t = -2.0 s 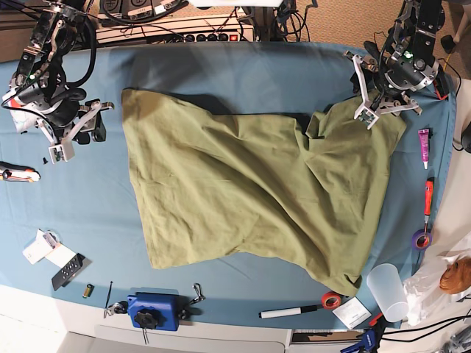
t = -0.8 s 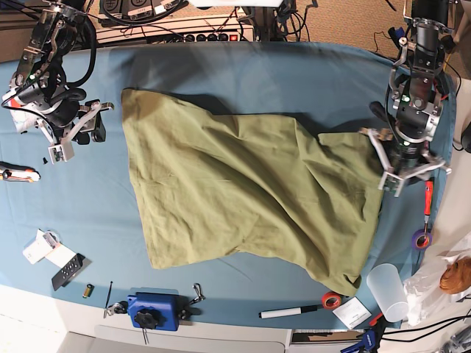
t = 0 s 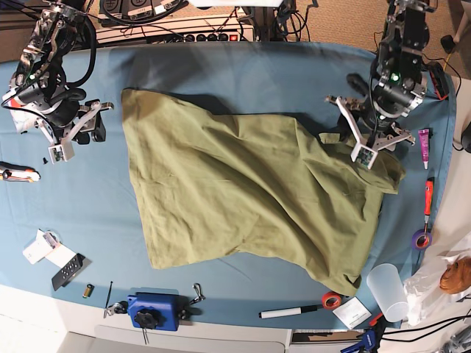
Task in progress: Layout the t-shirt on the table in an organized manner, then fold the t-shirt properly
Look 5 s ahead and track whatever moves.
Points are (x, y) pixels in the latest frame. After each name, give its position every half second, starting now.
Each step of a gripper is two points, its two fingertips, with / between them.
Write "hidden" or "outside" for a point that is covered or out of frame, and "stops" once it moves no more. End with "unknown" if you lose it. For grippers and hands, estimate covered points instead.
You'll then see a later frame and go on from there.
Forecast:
olive green t-shirt: (255, 189) (255, 189) (255, 189) (255, 189) (258, 187) (264, 179) (266, 176) (266, 176) (261, 167) (258, 161) (258, 158)
robot's left gripper: (364, 155)/(345, 146) (379, 149)/(359, 146) (374, 148)/(357, 147) (356, 154)/(354, 154) (375, 134)/(374, 134) (366, 82)/(365, 82) (365, 74)/(364, 74) (365, 74)/(364, 74) (365, 74)/(364, 74) (363, 52)/(362, 52) (360, 46)/(359, 45)
robot's right gripper: (106, 130)/(93, 133) (105, 128)/(92, 131) (105, 128)/(92, 131) (105, 129)/(92, 131) (108, 132)/(95, 135) (98, 133)/(85, 132) (112, 111)/(100, 110) (140, 104)/(130, 104) (134, 106)/(133, 106) (112, 96)/(111, 96) (116, 76)/(115, 76)

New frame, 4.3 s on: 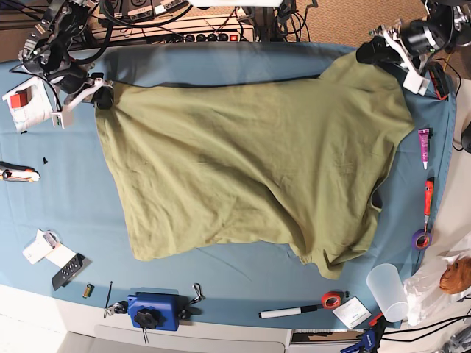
olive green t-shirt: (258, 162) (258, 159) (257, 156) (257, 154) (255, 182) stops
robot's left gripper: (364, 64)/(363, 64) (361, 46)/(360, 46) (360, 46)/(359, 45) (364, 75)/(363, 75) (388, 135)/(387, 135) (368, 164)/(366, 163) (363, 176)/(362, 176) (365, 190)/(354, 186) (394, 182)/(383, 181) (418, 143)/(403, 145) (410, 137)/(398, 141)
robot's right gripper: (113, 99)/(112, 98) (116, 88)/(115, 87) (115, 78)/(114, 78) (114, 102)/(113, 102) (99, 142)/(98, 142) (123, 153)/(122, 153) (129, 159)/(127, 159) (136, 160)/(124, 160) (110, 182)/(101, 180) (82, 152)/(74, 149) (98, 137)/(89, 134)

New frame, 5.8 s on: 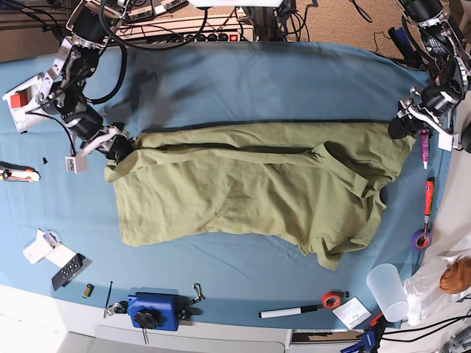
olive green t-shirt: (258, 183) (257, 182) (253, 176) (251, 156) (248, 135) stops
robot's left gripper: (407, 137)/(396, 140) (394, 137)/(393, 137) (397, 120)/(396, 121) (398, 102)/(397, 102) (405, 88)/(404, 88) (406, 94)/(400, 93) (414, 107)/(407, 105) (425, 152)/(418, 150) (391, 172)/(382, 169) (356, 215)/(345, 209) (352, 224)/(343, 219)
robot's right gripper: (135, 152)/(125, 151) (115, 146)/(113, 145) (107, 128)/(106, 128) (99, 110)/(98, 110) (91, 97)/(90, 97) (87, 104)/(79, 104) (82, 121)/(75, 120) (114, 133)/(106, 133) (104, 182)/(95, 182) (101, 178)/(92, 177) (98, 175)/(89, 174)

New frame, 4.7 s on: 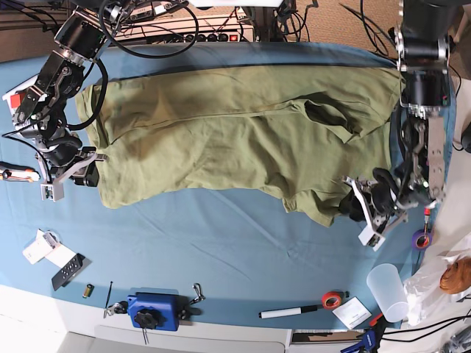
robot's left gripper: (351, 221)/(341, 215) (346, 211)/(337, 204) (341, 210)/(340, 209) (341, 209)/(340, 208) (367, 212)/(366, 211) (366, 213)/(365, 212) (365, 213)/(365, 213) (365, 213)/(364, 213) (359, 204)/(358, 203) (374, 195)/(374, 195) (375, 160)/(375, 160)
robot's right gripper: (100, 177)/(91, 176) (90, 171)/(81, 169) (93, 174)/(84, 172) (109, 178)/(102, 176) (120, 185)/(112, 184) (114, 203)/(106, 202) (119, 198)/(111, 197) (119, 195)/(119, 195) (111, 203)/(111, 203) (109, 185)/(108, 185) (98, 164)/(97, 164)

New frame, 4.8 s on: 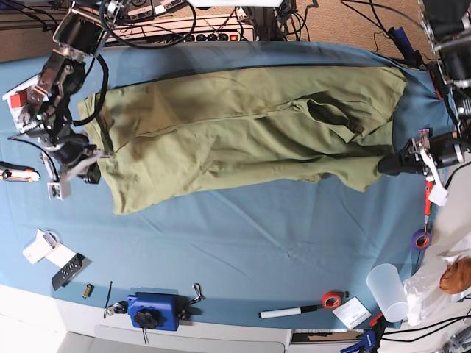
olive green t-shirt: (245, 129) (243, 126) (241, 124) (241, 124) (242, 124) (242, 124) (241, 124) (240, 122) (242, 118) (244, 115) (247, 111)
robot's left gripper: (384, 176)/(383, 176) (362, 146)/(361, 145) (382, 142)/(381, 141) (383, 146)/(382, 146) (383, 146)/(382, 146) (383, 146)/(383, 146) (383, 146)/(382, 146) (380, 145)/(380, 144) (378, 130)/(377, 130) (391, 127)/(391, 127) (389, 105)/(388, 104)
robot's right gripper: (101, 175)/(101, 175) (88, 159)/(87, 159) (87, 158)/(87, 158) (92, 187)/(80, 186) (122, 201)/(111, 200) (141, 202)/(134, 201) (125, 193)/(125, 193) (97, 171)/(96, 171) (82, 157)/(81, 157) (81, 152)/(81, 152) (85, 128)/(85, 128)

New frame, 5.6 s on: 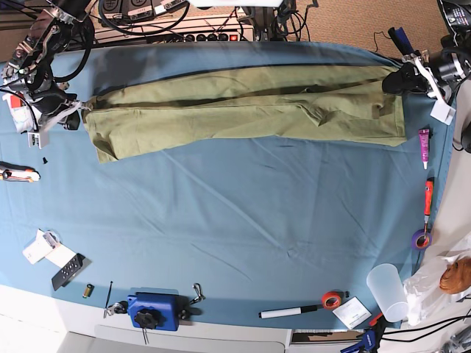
olive green t-shirt: (248, 110) (248, 110) (248, 110) (248, 109) (245, 109) (232, 111) (219, 114) (203, 114) (197, 115) stops
robot's left gripper: (389, 95)/(388, 95) (398, 108)/(386, 103) (419, 115)/(400, 115) (397, 109)/(379, 112) (381, 105)/(379, 105) (382, 129)/(379, 127) (306, 117)/(303, 115) (239, 112)/(236, 110) (215, 126)/(209, 119) (219, 137)/(205, 123) (251, 100)/(246, 96)
robot's right gripper: (80, 120)/(80, 120) (85, 115)/(82, 115) (90, 115)/(79, 115) (90, 115)/(79, 115) (90, 115)/(79, 115) (90, 121)/(79, 120) (92, 125)/(81, 124) stops

